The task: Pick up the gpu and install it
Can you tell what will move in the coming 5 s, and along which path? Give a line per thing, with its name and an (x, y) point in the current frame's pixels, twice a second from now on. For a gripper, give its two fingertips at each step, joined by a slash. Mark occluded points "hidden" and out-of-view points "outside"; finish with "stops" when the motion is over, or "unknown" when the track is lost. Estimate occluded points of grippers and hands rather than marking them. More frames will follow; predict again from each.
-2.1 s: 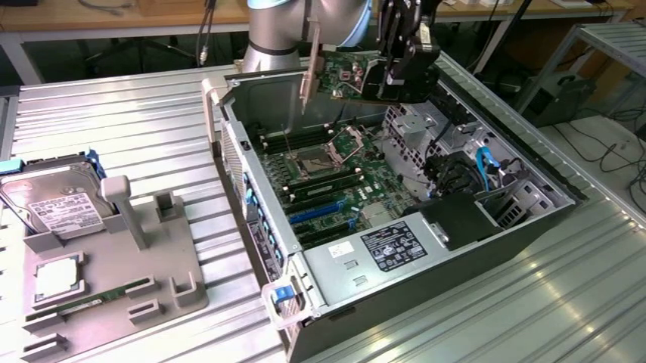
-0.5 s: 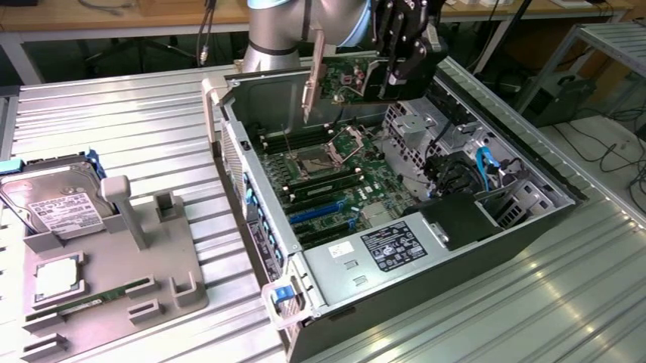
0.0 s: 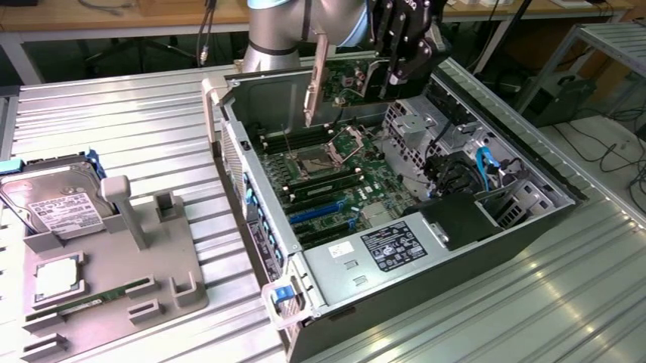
green graphics card with metal bracket: (366, 79) (366, 79) (366, 81) (364, 83) (364, 86) (364, 89) (363, 91) stops
gripper: (380, 86)/(387, 95) (379, 86)/(387, 95) (379, 86)/(387, 94) (378, 86)/(387, 94) (377, 86)/(387, 94) (375, 91)/(385, 99) (374, 95)/(383, 104) (373, 98)/(382, 106) stops

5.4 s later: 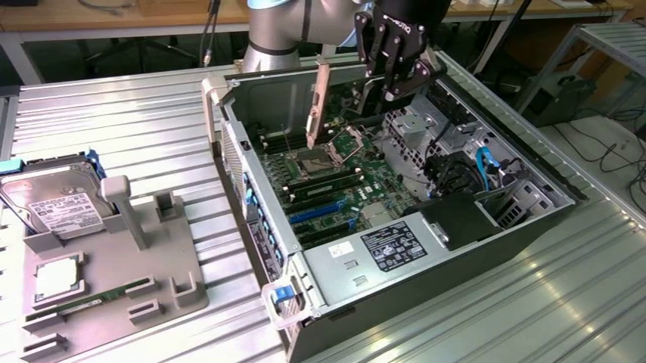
green graphics card with metal bracket: (361, 96) (361, 97) (361, 98) (361, 100) (361, 101) (360, 103) (360, 105) (359, 106) stops
gripper: (373, 101)/(381, 110) (373, 102)/(381, 110) (373, 103)/(381, 111) (372, 104)/(380, 112) (371, 105)/(380, 114) (371, 107)/(379, 115) (370, 108)/(378, 117) (370, 110)/(378, 118) stops

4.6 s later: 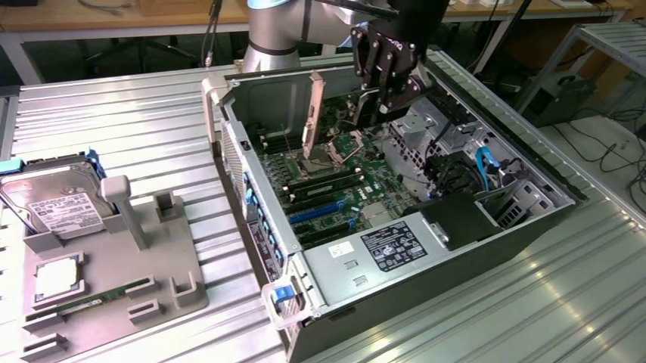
green graphics card with metal bracket: (358, 109) (358, 111) (357, 112) (357, 114) (356, 116) (356, 117) (356, 119) (355, 120) (355, 122) (354, 125) (354, 128)
gripper: (369, 112)/(377, 121) (368, 114)/(376, 123) (368, 116)/(376, 124) (368, 117)/(375, 125) (367, 118)/(375, 127) (367, 120)/(375, 128) (366, 122)/(374, 131) (366, 124)/(374, 132) (366, 126)/(373, 134) stops

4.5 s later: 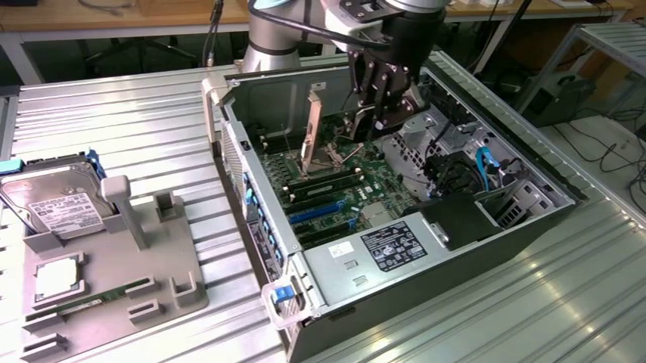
green graphics card with metal bracket: (354, 125) (354, 128) (353, 130) (351, 134) (350, 137) (349, 140) (348, 143) (345, 148) (342, 152) (339, 155) (333, 162)
gripper: (365, 127)/(373, 136) (365, 130)/(373, 139) (365, 133)/(372, 141) (364, 136)/(371, 145) (363, 139)/(370, 148) (361, 142)/(369, 150) (360, 144)/(367, 153) (358, 149)/(365, 157) (357, 153)/(363, 161) (355, 158)/(361, 166) (350, 162)/(356, 171)

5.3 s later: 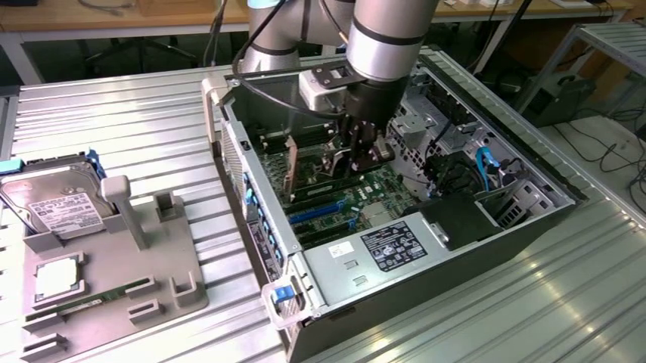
green graphics card with metal bracket: (329, 165) (326, 169) (323, 172) (321, 176) (317, 182) (315, 184) (315, 186) (313, 188) (312, 191) (311, 193) (310, 196)
gripper: (346, 165)/(352, 174) (344, 168)/(349, 177) (341, 171)/(346, 180) (339, 175)/(344, 184) (335, 180)/(340, 189) (334, 183)/(339, 192) (333, 184)/(338, 193) (333, 185)/(338, 193) (330, 188)/(335, 197) (329, 192)/(334, 200) (327, 194)/(332, 203)

